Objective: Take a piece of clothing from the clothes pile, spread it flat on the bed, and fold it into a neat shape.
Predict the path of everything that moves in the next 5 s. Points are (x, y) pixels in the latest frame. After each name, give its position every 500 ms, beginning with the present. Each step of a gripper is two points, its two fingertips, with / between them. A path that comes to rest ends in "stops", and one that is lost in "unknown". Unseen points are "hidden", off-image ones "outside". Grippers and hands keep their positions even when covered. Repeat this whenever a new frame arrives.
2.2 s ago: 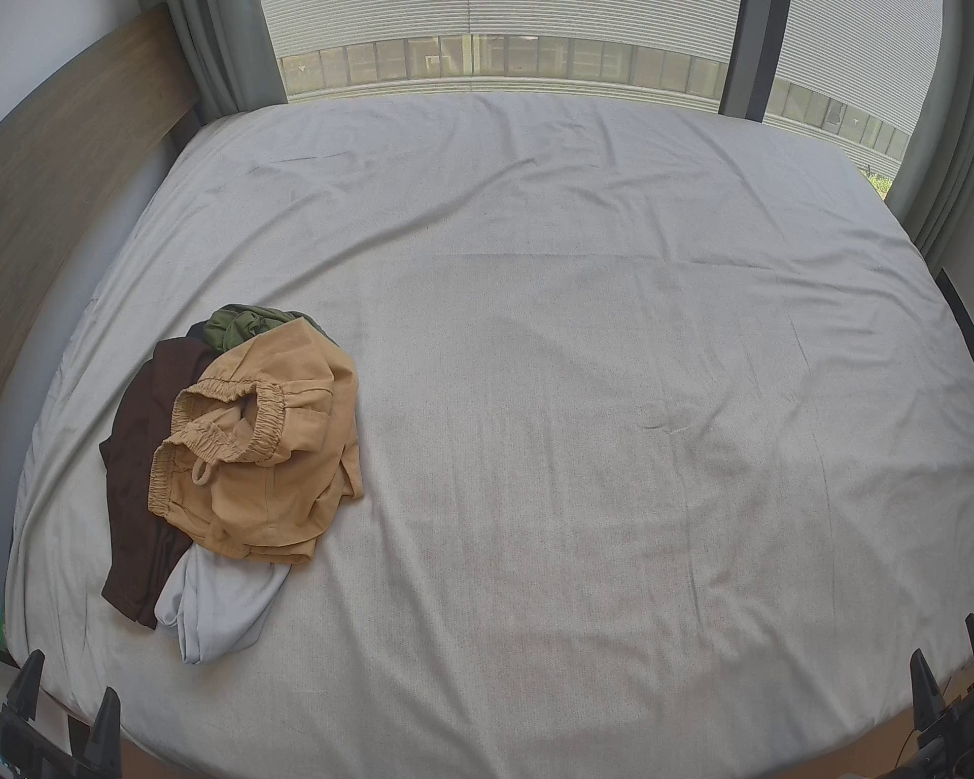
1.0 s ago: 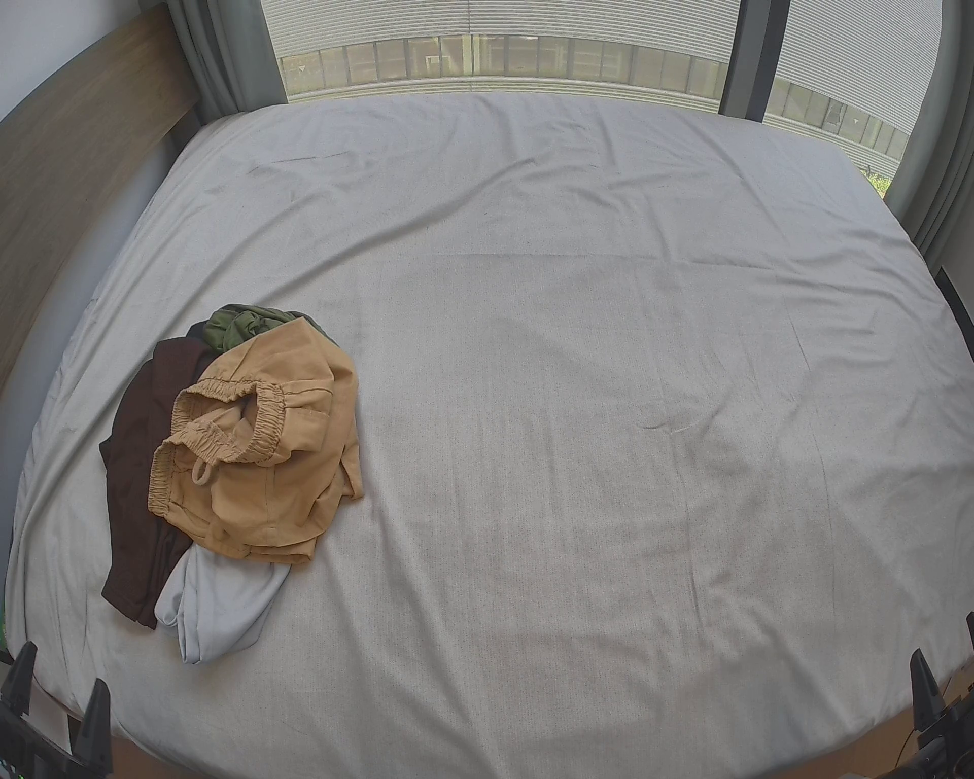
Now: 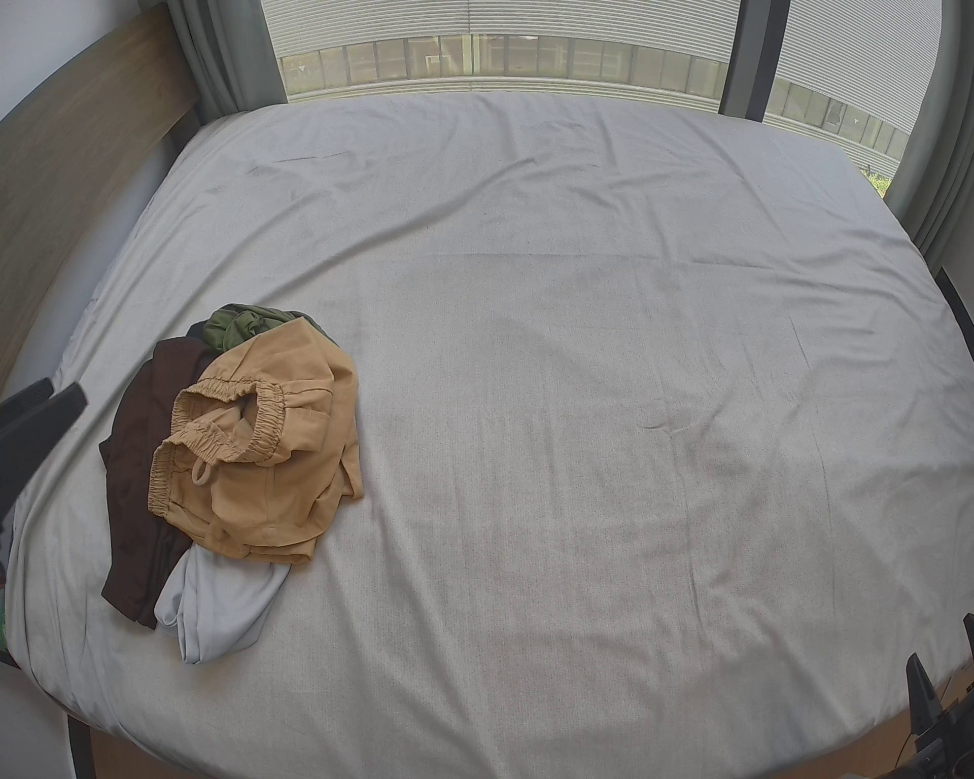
tan drawstring shorts: (262, 444) (262, 444) (262, 444) (262, 444) (262, 444) (262, 444) (262, 444) (263, 444) (271, 445) (283, 447) (296, 457)
robot's left gripper: (46, 380)/(72, 389) (158, 346)/(215, 342) (194, 385)/(249, 367) (222, 401)/(275, 376) (235, 404)/(286, 378) (261, 410)/(314, 385) (281, 413)/(328, 392) (302, 405)/(306, 404) (294, 385)/(297, 383) (320, 344)/(323, 343) (333, 348)/(336, 349)

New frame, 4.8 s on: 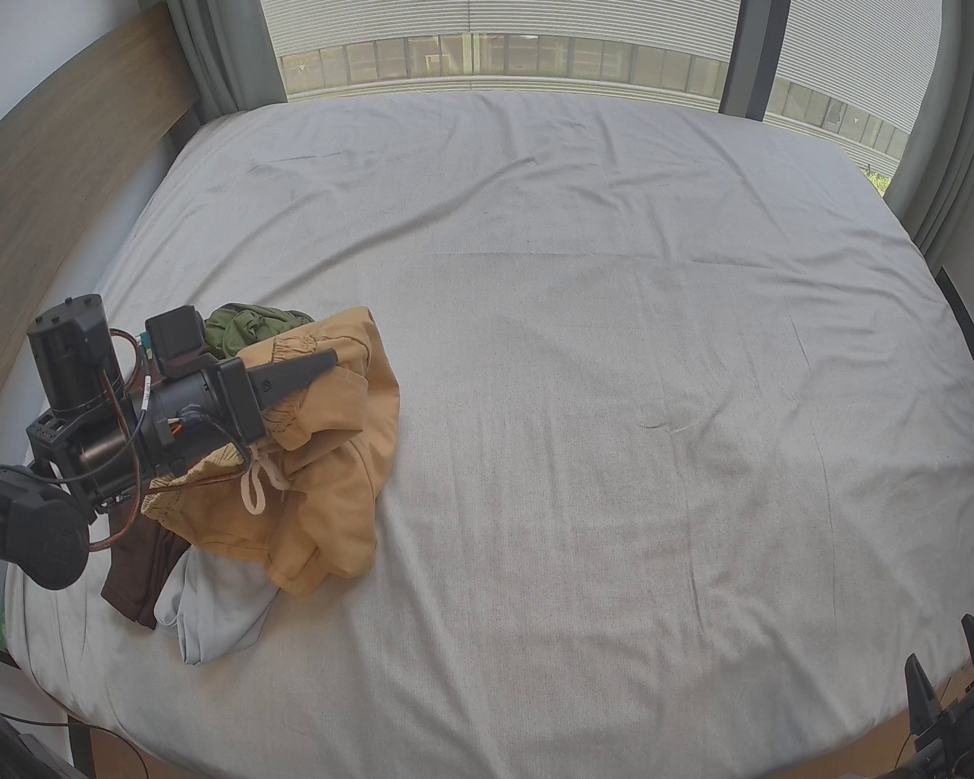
tan drawstring shorts: (291, 455) (304, 459) (379, 464) (414, 429) (441, 397) (463, 414) (479, 444) (484, 450) (483, 448) stops
robot's left gripper: (329, 355)/(332, 355) (352, 343)/(355, 344) (439, 323)/(442, 322) (466, 247)/(468, 246) (441, 142)/(440, 136) (459, 195)/(460, 190) (491, 263)/(494, 261) (498, 272)/(502, 272) (497, 266)/(501, 265) (489, 259)/(493, 258) (481, 245)/(484, 244)
robot's right gripper: (916, 651)/(968, 614) (916, 651)/(967, 614) (916, 651)/(967, 614) (916, 651)/(967, 614) (916, 651)/(967, 614) (916, 651)/(967, 614) (917, 650)/(968, 614) (919, 649)/(969, 614) (919, 648)/(970, 612) outside outside

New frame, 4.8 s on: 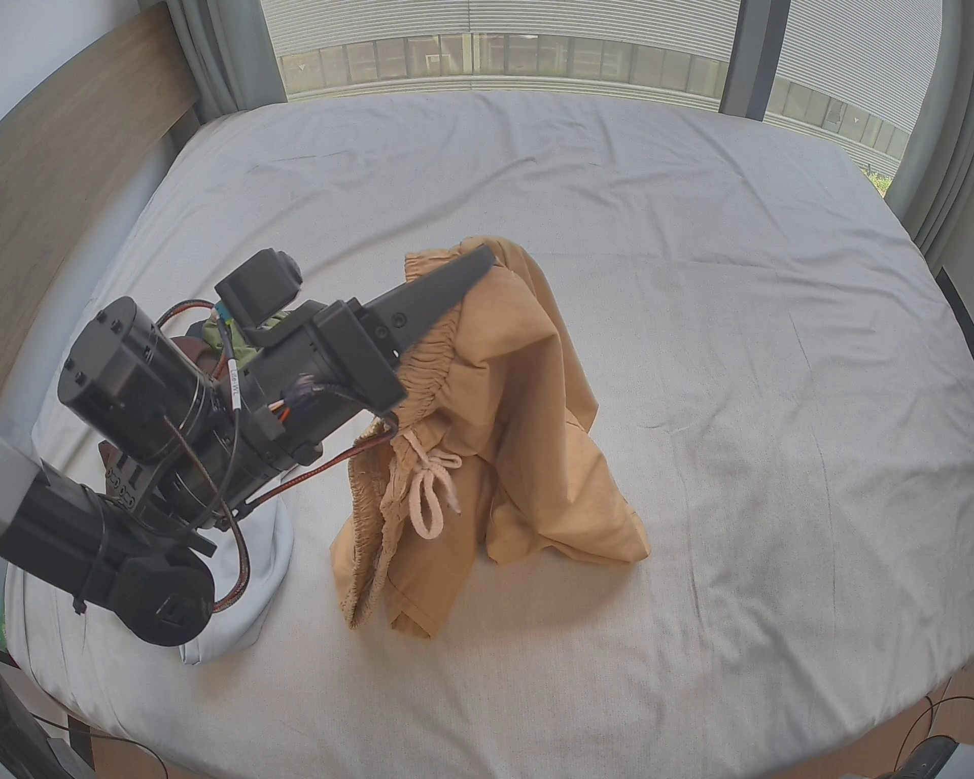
tan drawstring shorts: (479, 443) (479, 441) (473, 426) (467, 411) (463, 404) (464, 408) (464, 409) (463, 409) (461, 406) (462, 408) (483, 409)
robot's left gripper: (483, 252)/(486, 251) (481, 248)/(484, 248) (454, 232)/(457, 231) (437, 158)/(439, 155) (439, 175)/(442, 173) (440, 180)/(442, 178) (440, 184)/(443, 181) (440, 185)/(442, 183) (438, 180)/(441, 178) (438, 184)/(441, 182) (432, 188)/(435, 186)
robot's right gripper: outside (926, 326)/(923, 317) (787, 415)/(819, 407) (733, 454)/(770, 460) (686, 480)/(720, 497) (655, 504)/(687, 527) (644, 500)/(668, 529) (622, 512)/(647, 540) (612, 494)/(637, 521) (631, 489)/(633, 491) (699, 392)/(699, 393)

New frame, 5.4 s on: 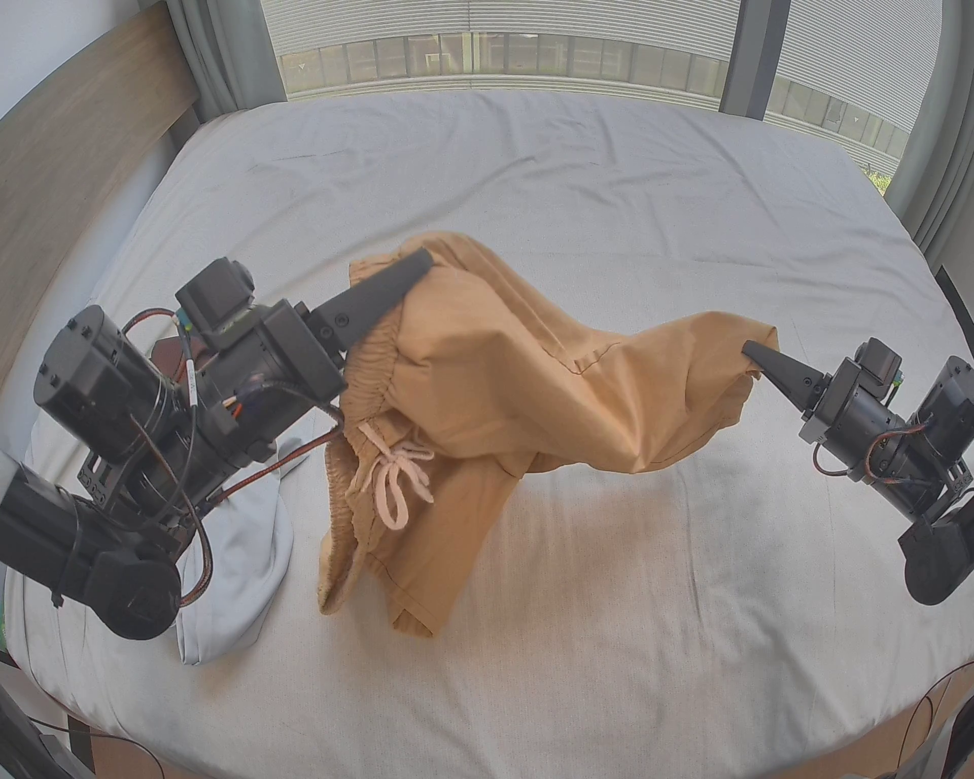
tan drawstring shorts: (510, 409) (510, 463) (509, 475) (507, 476) (507, 475) (508, 476) (509, 476) (510, 475) (511, 475) (510, 471) (509, 451)
robot's left gripper: (422, 257)/(424, 255) (400, 342)/(403, 342) (391, 355)/(394, 354) (389, 352)/(392, 351) (390, 355)/(393, 354) (394, 358)/(397, 358) (403, 367)/(405, 366) (406, 372)/(409, 371) (406, 369)/(409, 369) (405, 365)/(408, 364) (401, 301)/(404, 300)
robot's right gripper: (750, 342)/(750, 343) (729, 408)/(729, 410) (714, 486)/(714, 487) (708, 509)/(711, 511) (711, 471)/(728, 489) (690, 459)/(706, 478) (696, 419)/(709, 436) (709, 377)/(717, 399) (695, 378)/(704, 399) (695, 389)/(696, 390) (708, 387)/(708, 388)

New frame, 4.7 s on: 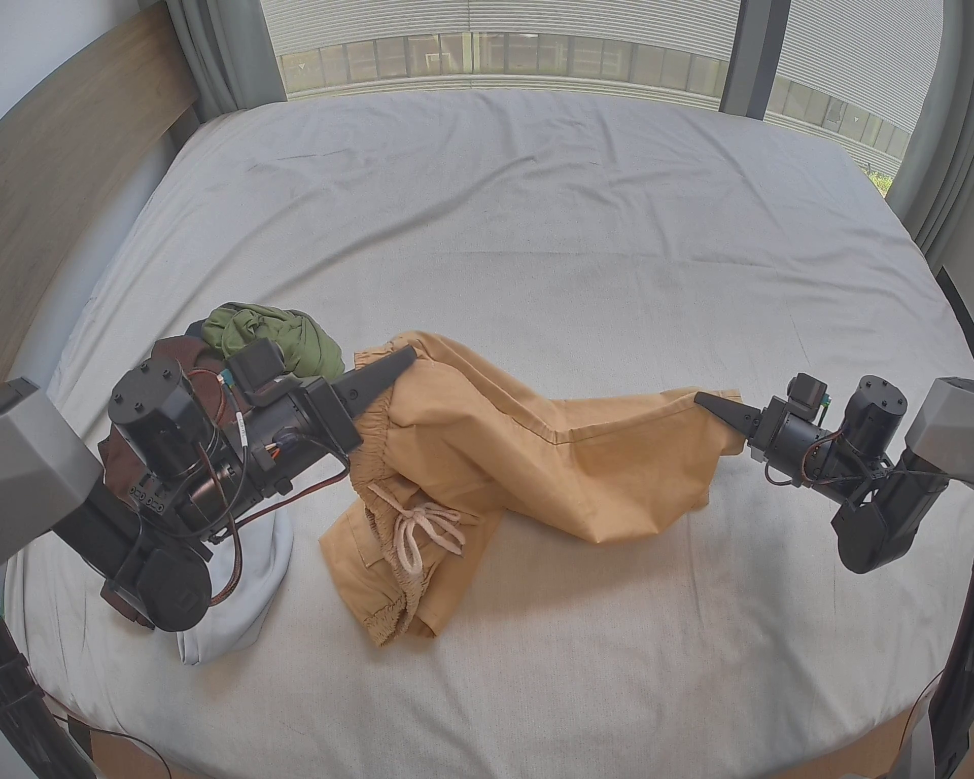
tan drawstring shorts: (510, 470) (508, 438) (507, 413) (510, 397) (515, 379) (541, 370) (556, 360) (541, 365) (519, 374) (505, 377) (493, 376)
robot's left gripper: (407, 353)/(410, 352) (392, 273)/(395, 272) (371, 227)/(373, 226) (363, 218)/(365, 217) (347, 184)/(349, 183) (338, 184)/(340, 181) (311, 203)/(312, 201) (303, 222)/(305, 220) (286, 221)/(288, 219) (271, 225)/(272, 223) (260, 237)/(261, 235)
robot's right gripper: (699, 393)/(700, 394) (718, 372)/(718, 372) (755, 342)/(755, 343) (770, 320)/(770, 321) (808, 270)/(807, 271) (853, 225)/(852, 227) (882, 210)/(881, 211) (861, 238)/(861, 239) (814, 266)/(813, 267) (802, 274)/(802, 275) (785, 255)/(785, 257)

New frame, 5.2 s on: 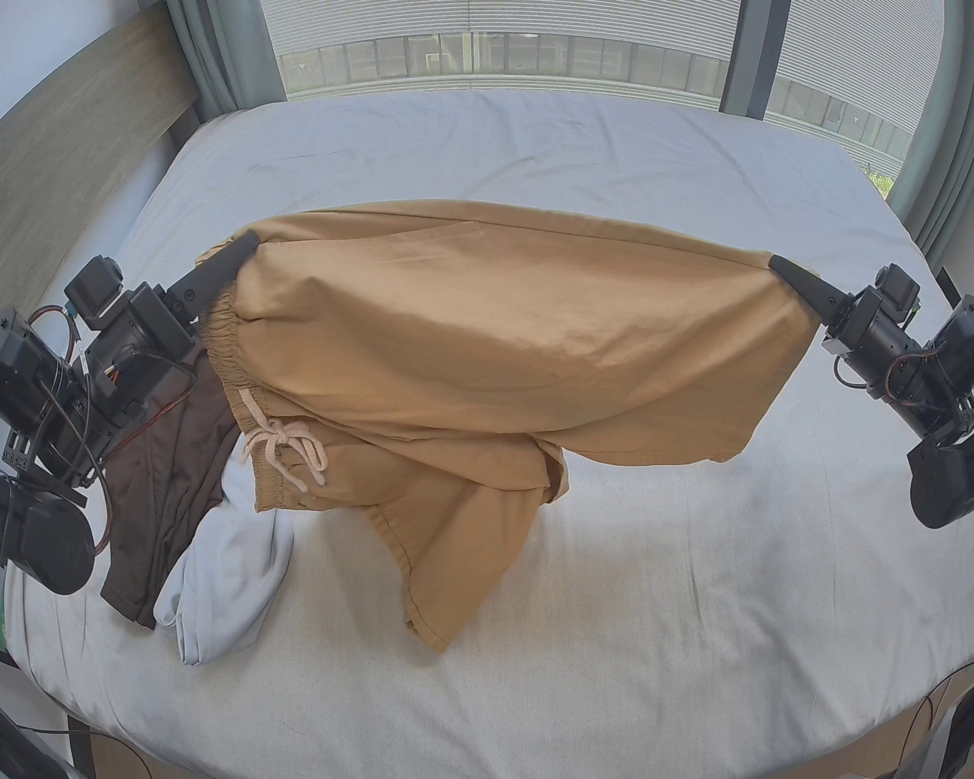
tan drawstring shorts: (487, 376) (486, 373) (484, 371) (485, 370) (487, 376) (495, 379) (495, 383) (491, 392) (487, 403) (484, 412) (484, 412)
robot's left gripper: (248, 238)/(250, 237) (240, 239)/(241, 238) (258, 224)/(259, 223) (284, 214)/(286, 212) (308, 224)/(310, 222) (331, 236)/(333, 234) (332, 248)/(341, 243) (328, 259)/(359, 236) (315, 279)/(347, 253) (280, 307)/(311, 282) (298, 353)/(334, 336)
robot's right gripper: (777, 256)/(777, 257) (774, 256)/(774, 258) (762, 237)/(762, 238) (733, 224)/(733, 225) (709, 230)/(709, 231) (699, 237)/(700, 238) (691, 241)/(691, 242) (693, 241)/(707, 260) (686, 283)/(702, 295) (661, 355)/(684, 355) (616, 432)/(646, 420)

